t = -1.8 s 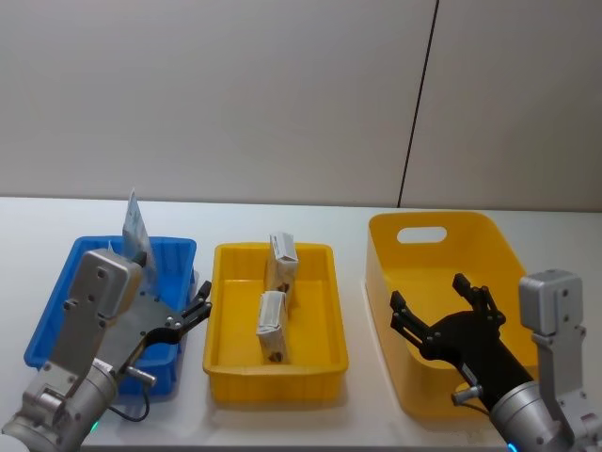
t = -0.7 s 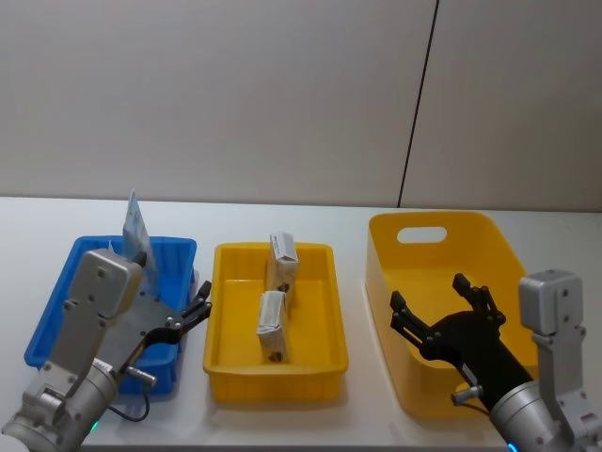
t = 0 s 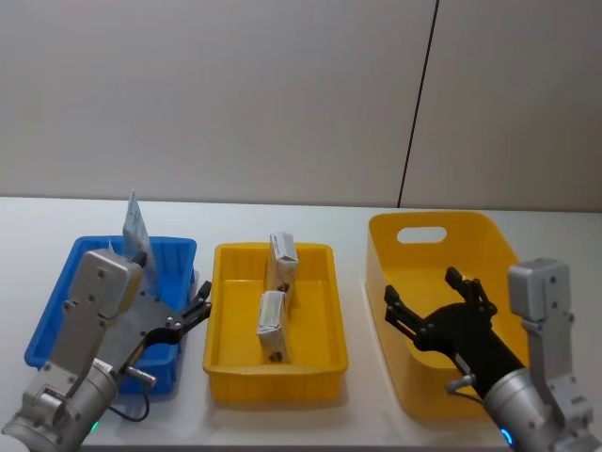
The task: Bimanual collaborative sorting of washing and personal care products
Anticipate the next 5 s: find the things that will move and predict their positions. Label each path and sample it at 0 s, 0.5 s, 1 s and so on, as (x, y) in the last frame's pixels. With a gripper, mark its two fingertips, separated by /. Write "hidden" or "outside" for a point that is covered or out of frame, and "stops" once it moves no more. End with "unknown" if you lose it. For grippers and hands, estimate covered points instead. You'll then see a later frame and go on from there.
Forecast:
small white patterned carton: (273, 327) (273, 327) (273, 327) (273, 327) (273, 327) (273, 327) (273, 326) (283, 312) (307, 276) (330, 241) (413, 227)
robot's right gripper: (388, 289)/(447, 270) (349, 279)/(405, 260) (311, 276)/(367, 259) (286, 283)/(341, 269) (261, 293)/(317, 280) (247, 312)/(302, 298) (247, 328)/(292, 317) (265, 329)/(285, 323) (275, 294)/(295, 289) (314, 243)/(335, 238) (399, 218)/(422, 214)

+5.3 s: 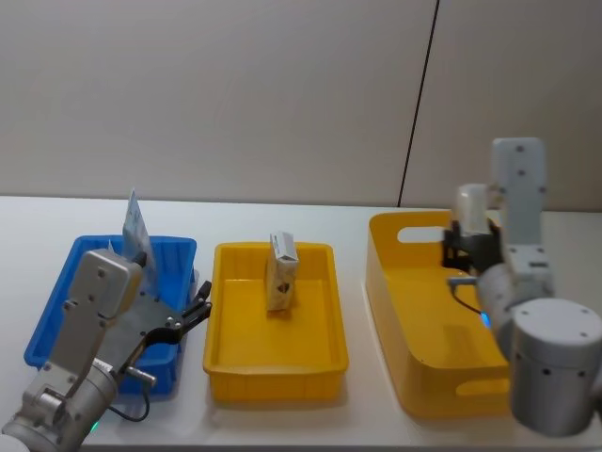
small white patterned carton: (472, 221) (506, 340) (502, 346) (499, 353) (496, 358) stops
light blue and white tube: (118, 303) (118, 303) (118, 303) (118, 303) (117, 303) (116, 303) (114, 302) (113, 299) (114, 281) (131, 252) (170, 223)
robot's left gripper: (146, 256)/(206, 287) (138, 255)/(199, 283) (105, 251)/(169, 271) (83, 264)/(148, 276) (85, 274)/(148, 282) (91, 276)/(147, 283) (100, 286)/(131, 290) (98, 287)/(123, 290) (106, 256)/(126, 260) (118, 232)/(135, 236) (147, 206)/(164, 211)
robot's right gripper: (461, 224)/(486, 222) (508, 247)/(557, 247) (516, 253)/(586, 252) (514, 249)/(585, 247) (509, 246)/(579, 242) stops

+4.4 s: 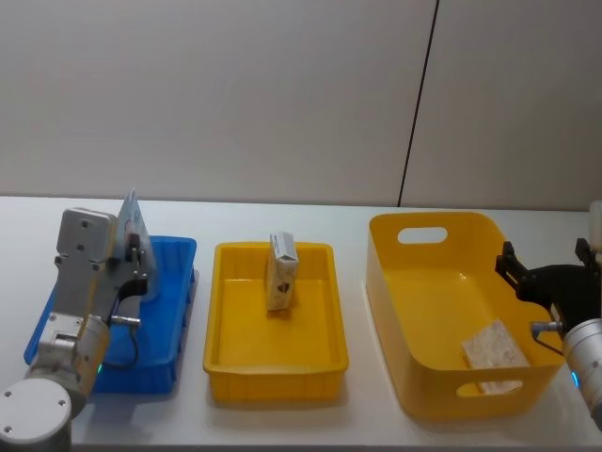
light blue and white tube: (123, 258) (162, 229) (202, 200) (243, 178) (272, 174) (291, 174) (294, 175) (295, 176) (306, 176) (316, 175) (348, 209)
robot's left gripper: (116, 235)/(133, 239) (138, 213)/(155, 218) (191, 177)/(207, 183) (244, 150)/(260, 158) (276, 147)/(292, 156) (288, 149)/(304, 159) (292, 150)/(308, 159) (294, 150)/(310, 160) (292, 149)/(313, 161) (279, 140)/(328, 168) (273, 137)/(333, 173)
robot's right gripper: (507, 245)/(577, 240) (507, 245)/(577, 240) (480, 247)/(548, 237) (424, 249)/(486, 229) (375, 251)/(432, 220) (337, 249)/(390, 210) (309, 243)/(358, 199) (290, 234)/(335, 188) (287, 214)/(313, 187) (309, 201)/(318, 192) (364, 191)/(371, 186)

